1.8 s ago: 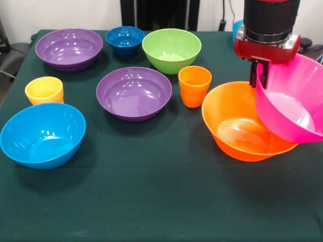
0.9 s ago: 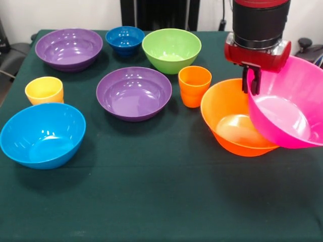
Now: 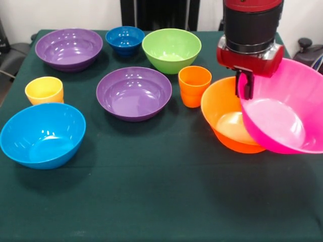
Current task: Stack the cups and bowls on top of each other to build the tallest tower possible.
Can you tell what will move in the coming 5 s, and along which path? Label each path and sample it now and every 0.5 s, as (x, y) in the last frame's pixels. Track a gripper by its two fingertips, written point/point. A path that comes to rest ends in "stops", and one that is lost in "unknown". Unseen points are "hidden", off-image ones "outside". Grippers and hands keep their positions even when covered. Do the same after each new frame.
large pink bowl: (290, 106) (278, 113) (288, 89) (288, 79) (283, 76) (276, 80) (271, 85) (272, 93) (270, 99) (269, 105) (270, 112)
large orange bowl: (249, 114) (260, 110) (261, 108) (261, 108) (261, 108) (261, 108) (261, 108) (263, 110) (263, 112) (263, 115) (264, 119)
gripper: (245, 98)/(245, 98) (239, 94)/(239, 94) (246, 75)/(246, 75) (253, 63)/(253, 63) (251, 57)/(251, 57) (241, 62)/(241, 62) (238, 66)/(238, 66) (235, 78)/(235, 78) (232, 89)/(232, 89) (228, 99)/(228, 99) (226, 113)/(226, 113)

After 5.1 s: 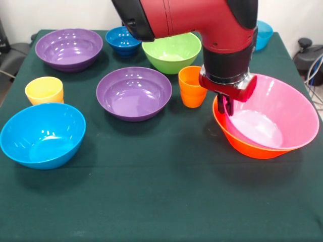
large pink bowl: (271, 113) (274, 118) (277, 125) (281, 132) (284, 136) (284, 138) (284, 140) (281, 143) (278, 152) (273, 156) (266, 158)
large orange bowl: (264, 120) (266, 124) (270, 130) (273, 137) (275, 141) (276, 143) (275, 145) (274, 148) (269, 156) (264, 160) (256, 162)
gripper: (227, 116)/(227, 116) (229, 123)/(229, 123) (233, 133)/(233, 133) (236, 142)/(236, 142) (237, 145)/(237, 145) (237, 146)/(237, 146) (236, 147)/(236, 147) (235, 150)/(235, 150) (228, 157)/(228, 157) (223, 159)/(223, 159) (214, 161)/(214, 161)

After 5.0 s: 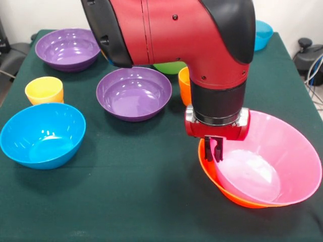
large pink bowl: (266, 158) (261, 159) (248, 161) (235, 162) (234, 162) (233, 162) (231, 163) (225, 164) (221, 164) (217, 159) (204, 156)
large orange bowl: (256, 162) (251, 163) (239, 165) (227, 166) (225, 167) (225, 167) (223, 167) (217, 169) (211, 169) (203, 169) (194, 167)
gripper: (216, 161)/(216, 161) (212, 162)/(212, 162) (197, 163)/(197, 163) (185, 163)/(185, 163) (185, 163)/(185, 163) (184, 164)/(184, 164) (182, 165)/(182, 165) (176, 165)/(176, 165) (173, 166)/(173, 166) (178, 167)/(164, 165) (175, 169)/(153, 165)

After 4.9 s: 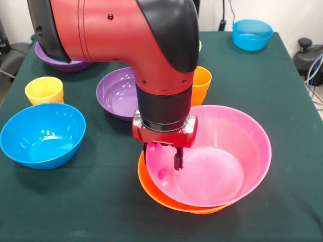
large pink bowl: (208, 156) (189, 156) (190, 155) (188, 163) (180, 161) (177, 164) stops
large orange bowl: (196, 167) (184, 165) (183, 163) (181, 168) (176, 165) stops
gripper: (176, 168)/(155, 165) (158, 169)/(137, 165) (157, 165)/(135, 161) (160, 154)/(138, 150) (154, 137)/(133, 133) (157, 123)/(137, 119) (162, 114)/(142, 110) (177, 93)/(157, 90) (201, 65)/(183, 63) (206, 45)/(190, 44) (191, 59)/(175, 57)

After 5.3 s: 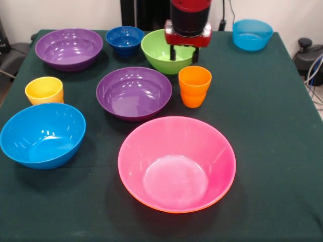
green bowl: (171, 51) (180, 56) (189, 55) (187, 59) (183, 63) (178, 61) (173, 61) (169, 60) (169, 57) (176, 48) (181, 37)
shallow purple bowl: (134, 94) (134, 94) (134, 94) (134, 94) (134, 94) (132, 94) (130, 95) (128, 95) stops
gripper: (195, 62)/(179, 61) (222, 60)/(206, 60) (231, 67)/(216, 68) (219, 68)/(204, 68) (211, 68)/(196, 67) (204, 67)/(198, 67) (199, 69)/(196, 69) (197, 68)/(196, 68) (198, 60)/(198, 60) (207, 50)/(207, 50) (211, 38)/(211, 38)

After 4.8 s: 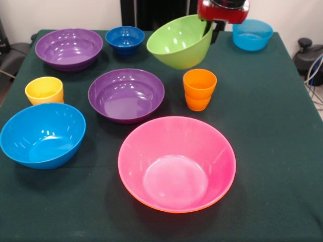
green bowl: (180, 42) (181, 31) (184, 33) (188, 48) (190, 60) (196, 72) (205, 87) (215, 97) (222, 104) (221, 102) (220, 97)
gripper: (210, 44)/(210, 44) (211, 33)/(211, 33) (216, 34)/(216, 34) (221, 48)/(221, 48) (223, 62)/(223, 62) (231, 74)/(231, 74) (240, 91)/(240, 91) (252, 104)/(252, 104) (259, 113)/(259, 113) (257, 109)/(257, 109) (256, 101)/(256, 101)

